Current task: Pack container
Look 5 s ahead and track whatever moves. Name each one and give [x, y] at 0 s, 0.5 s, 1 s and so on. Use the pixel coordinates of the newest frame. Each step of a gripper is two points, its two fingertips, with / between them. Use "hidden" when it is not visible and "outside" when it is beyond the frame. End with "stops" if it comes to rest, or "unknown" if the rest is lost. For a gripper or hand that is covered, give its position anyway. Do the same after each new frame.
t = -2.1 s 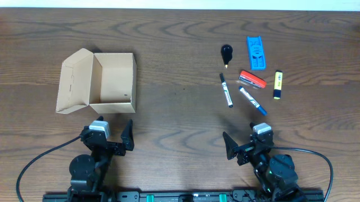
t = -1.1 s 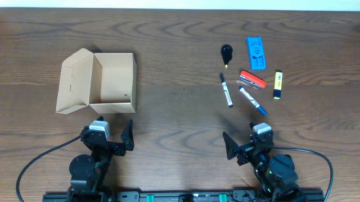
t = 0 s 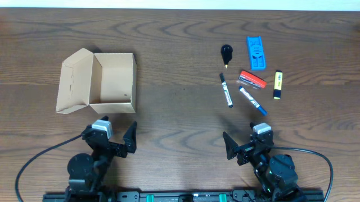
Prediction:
open cardboard box: [98, 82] [98, 82] [98, 82] [100, 77] [124, 73] [160, 71] [177, 74] [180, 80] [183, 85] stops
left gripper: [106, 116]/[136, 121] [94, 94]/[127, 95] [107, 83]/[136, 86] [117, 88]/[133, 92] [132, 95]/[138, 99] [150, 101]/[152, 108] [158, 102]/[162, 114] [159, 99]/[170, 118] [158, 93]/[175, 118] [144, 88]/[166, 112] [123, 97]/[145, 127]

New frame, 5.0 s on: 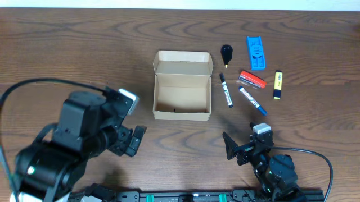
blue plastic eraser: [256, 53] [256, 53] [256, 53] [256, 53] [256, 53] [256, 53] [255, 54] [246, 51] [227, 44] [190, 81] [176, 101]
right gripper: [224, 132]/[251, 123] [219, 136]/[244, 127] [228, 124]/[255, 117] [255, 80]/[287, 79] [258, 52]/[286, 53] [248, 51]/[272, 52] [245, 55]/[265, 55] [240, 56]/[256, 51] [223, 57]/[239, 42] [192, 93]/[200, 76] [184, 104]/[192, 88]

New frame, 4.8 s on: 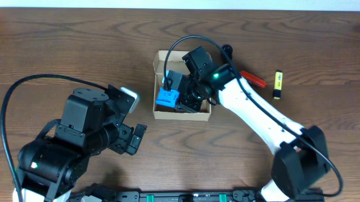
blue plastic eraser: [175, 100] [178, 103] [180, 106] stops
red stapler: [252, 80] hidden hidden hidden [252, 80] [252, 80] [253, 81] [253, 76] [246, 62] [213, 72] [180, 82]
right gripper: [181, 109]/[184, 94] [190, 95]/[203, 79] [200, 82]/[221, 64] [221, 70]/[247, 55] [244, 71]/[265, 61] [242, 82]/[260, 72] [244, 84]/[259, 75] [247, 78]/[257, 72] [241, 65]/[251, 59] [210, 77]/[217, 68] [179, 89]/[183, 77]

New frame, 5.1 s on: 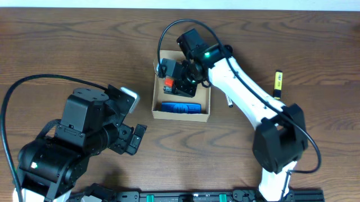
red stapler: [179, 85] [175, 85] [182, 92] stops
black correction tape dispenser: [227, 55] [227, 55] [227, 55] [227, 55] [227, 55] [227, 55] [226, 55] [224, 55] [212, 51] [191, 71] [172, 94]
right gripper: [178, 91]/[182, 80] [176, 91]/[178, 81] [177, 96]/[181, 78] [196, 77]/[207, 67] [215, 59]/[234, 55] [219, 53]/[240, 52] [221, 53]/[235, 53] [220, 55]/[230, 53] [209, 56]/[220, 48] [191, 79]/[197, 67] [173, 100]/[176, 89]

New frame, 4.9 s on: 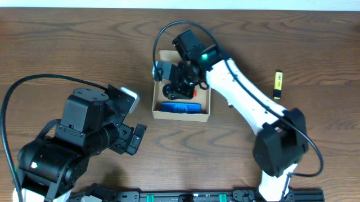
black correction tape dispenser: [173, 92] [169, 99] stops
yellow highlighter: [278, 85] [278, 85] [278, 85] [278, 85] [278, 85] [278, 85] [278, 85] [275, 86] [276, 75] [233, 64] hidden
right gripper: [174, 98]/[177, 88] [170, 105]/[174, 94] [181, 101]/[190, 87] [241, 73]/[267, 62] [276, 73]/[303, 73] [271, 82]/[295, 85] [267, 87]/[286, 90] [268, 87]/[281, 90] [271, 77]/[281, 79] [231, 74]/[241, 73] [196, 93]/[206, 93]

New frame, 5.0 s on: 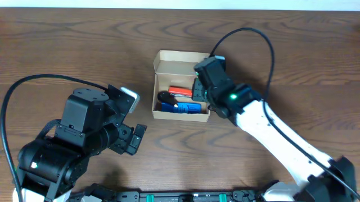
white marker with blue cap: hidden hidden hidden hidden [252, 101] [252, 101] [250, 101] [249, 101] [243, 77] [201, 83] [176, 96]
right gripper: [196, 93]/[206, 93] [196, 94]/[208, 94] [195, 95]/[209, 95] [214, 92]/[232, 91] [241, 90]/[261, 86] [246, 100]/[261, 94] [245, 99]/[257, 95] [245, 98]/[253, 96] [240, 76]/[246, 75] [201, 86]/[205, 81] [178, 99]/[179, 93]

